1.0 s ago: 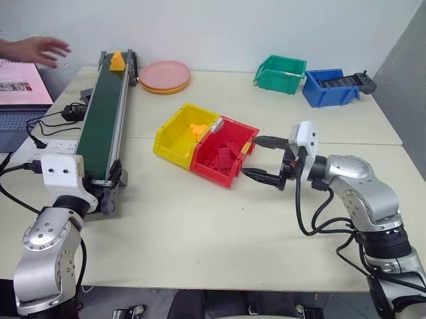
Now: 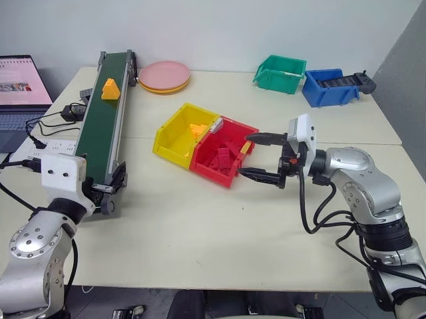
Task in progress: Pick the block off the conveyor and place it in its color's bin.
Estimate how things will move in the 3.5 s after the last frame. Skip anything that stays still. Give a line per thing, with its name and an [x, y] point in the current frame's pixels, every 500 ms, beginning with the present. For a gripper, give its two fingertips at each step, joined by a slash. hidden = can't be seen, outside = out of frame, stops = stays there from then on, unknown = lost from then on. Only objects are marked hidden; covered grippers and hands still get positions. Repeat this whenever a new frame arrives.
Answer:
yellow-orange block: [111, 90] [107, 109] [102, 130] [97, 156] [95, 167] [125, 153] [162, 138] [182, 140]
left gripper: [85, 155]/[124, 162] [81, 150]/[121, 156] [77, 149]/[116, 153] [77, 155]/[112, 158] [87, 160]/[109, 161] [118, 141]/[140, 145] [157, 121]/[179, 128] [174, 111]/[198, 122]
right gripper: [244, 137]/[237, 170] [238, 130]/[232, 165] [242, 136]/[235, 173] [243, 139]/[235, 175] [243, 140]/[236, 176] [254, 136]/[243, 170] [267, 132]/[252, 163] [274, 130]/[256, 161]

